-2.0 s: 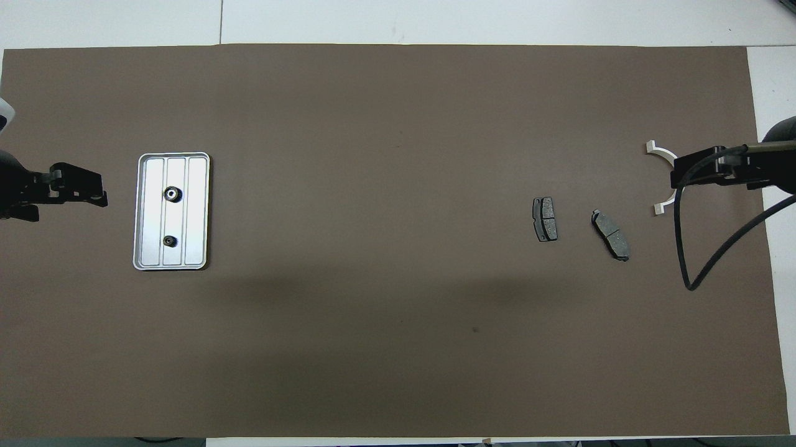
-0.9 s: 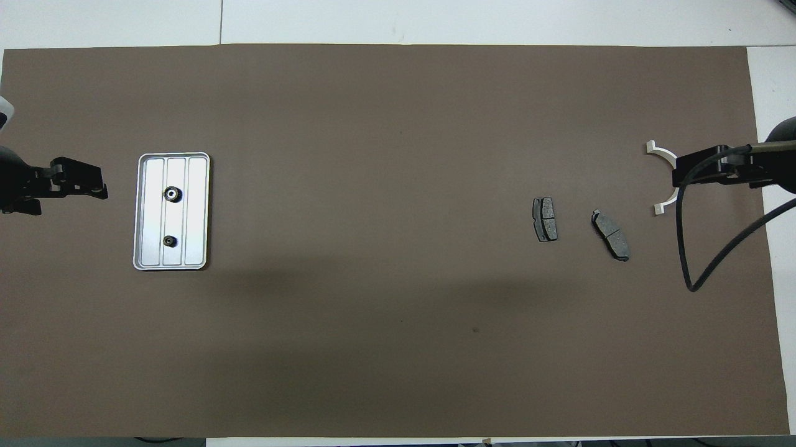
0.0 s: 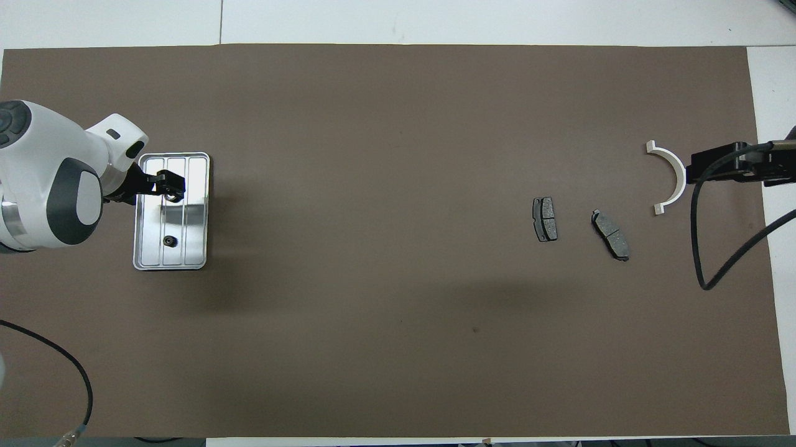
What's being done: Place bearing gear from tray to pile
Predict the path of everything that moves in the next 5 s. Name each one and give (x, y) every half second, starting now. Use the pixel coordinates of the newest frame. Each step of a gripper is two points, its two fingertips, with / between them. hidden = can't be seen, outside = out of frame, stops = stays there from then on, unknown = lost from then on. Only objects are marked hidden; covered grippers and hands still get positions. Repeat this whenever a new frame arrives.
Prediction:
larger black bearing gear: (173, 194) (173, 194) (173, 194) (175, 193) (189, 190) hidden hidden (347, 207) (347, 207) (347, 207) hidden
robot's left gripper: (177, 192)/(132, 199) (178, 193)/(138, 199) (184, 190)/(146, 196) (180, 191)/(156, 196) (213, 178)/(198, 184) (347, 190)/(333, 199) (352, 202)/(336, 212) (322, 210)/(282, 229) (192, 229)/(147, 236) (189, 235)/(148, 241) (187, 237)/(154, 241)
robot's right gripper: (766, 177)/(692, 175) (765, 177)/(691, 175) (763, 177)/(689, 175) (760, 178)/(686, 177) (739, 181)/(668, 181) (703, 188)/(638, 189) (705, 188)/(640, 189) (682, 189)/(619, 189) (550, 201)/(496, 192) (450, 215)/(401, 202) (385, 225)/(343, 211)

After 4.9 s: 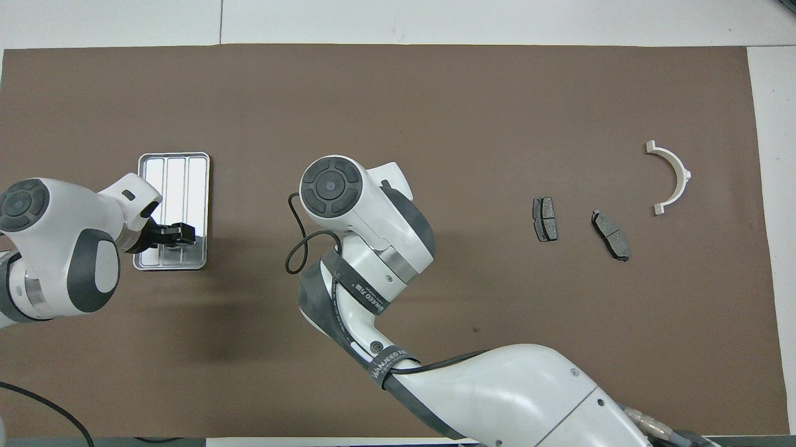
smaller black bearing gear: (169, 241) (169, 241) (164, 236) (159, 229) (163, 225) (169, 222) hidden hidden hidden hidden (354, 200)
robot's left gripper: (188, 237)/(153, 241) (182, 239)/(157, 243) (172, 240)/(161, 241) (156, 224)/(145, 226) (163, 223)/(151, 226) (173, 219)/(161, 223) (298, 196)/(286, 202) (358, 190)/(349, 196) (358, 196)/(349, 202) (340, 180)/(308, 203) (170, 181)/(118, 203)
robot's right gripper: (389, 227)/(346, 212) (368, 219)/(328, 206) (366, 218)/(328, 207) (362, 214)/(330, 204) (353, 210)/(338, 205) (402, 182)/(386, 178) (580, 121)/(560, 124) (592, 139)/(575, 142) (590, 140)/(575, 143) (596, 140)/(564, 145) (522, 153)/(472, 151)

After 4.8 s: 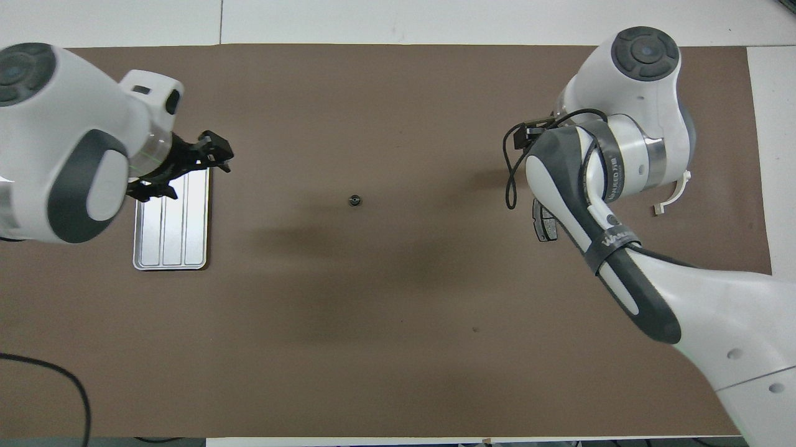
robot's left gripper: (223, 166)/(176, 191) (142, 199)/(86, 216) (125, 216)/(67, 229) (126, 227)/(68, 237) (124, 228)/(66, 238) (112, 226)/(53, 238) (111, 223)/(52, 234) (107, 219)/(44, 229) (95, 217)/(27, 226) stops
robot's right gripper: (577, 142)/(530, 147) (425, 202)/(378, 190) (373, 216)/(332, 202) (376, 214)/(336, 201) (372, 212)/(343, 203) (365, 206)/(352, 202) (365, 204)/(355, 201) (452, 157)/(440, 156) (547, 134)/(536, 134) (550, 145)/(539, 146) (556, 144)/(532, 146)

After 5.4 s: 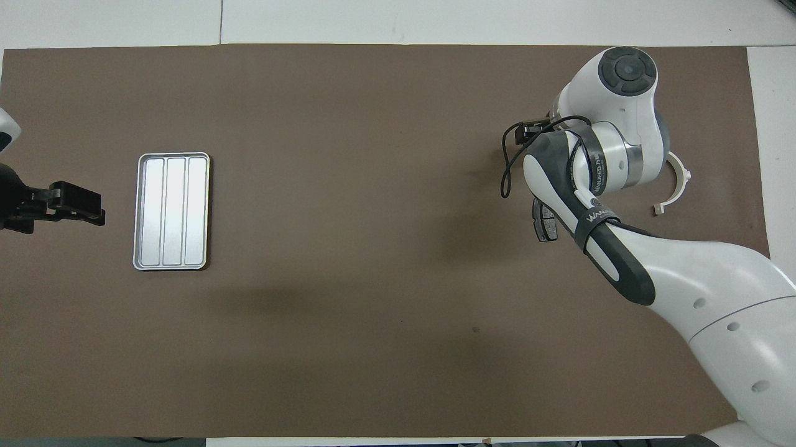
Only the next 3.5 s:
robot's right gripper: (571, 138)/(527, 141) (580, 134)/(535, 136) (594, 133)/(548, 134) (608, 133)/(560, 131) (661, 148)/(604, 144) (759, 210)/(682, 204) (760, 212)/(682, 206) (771, 210)/(691, 207)

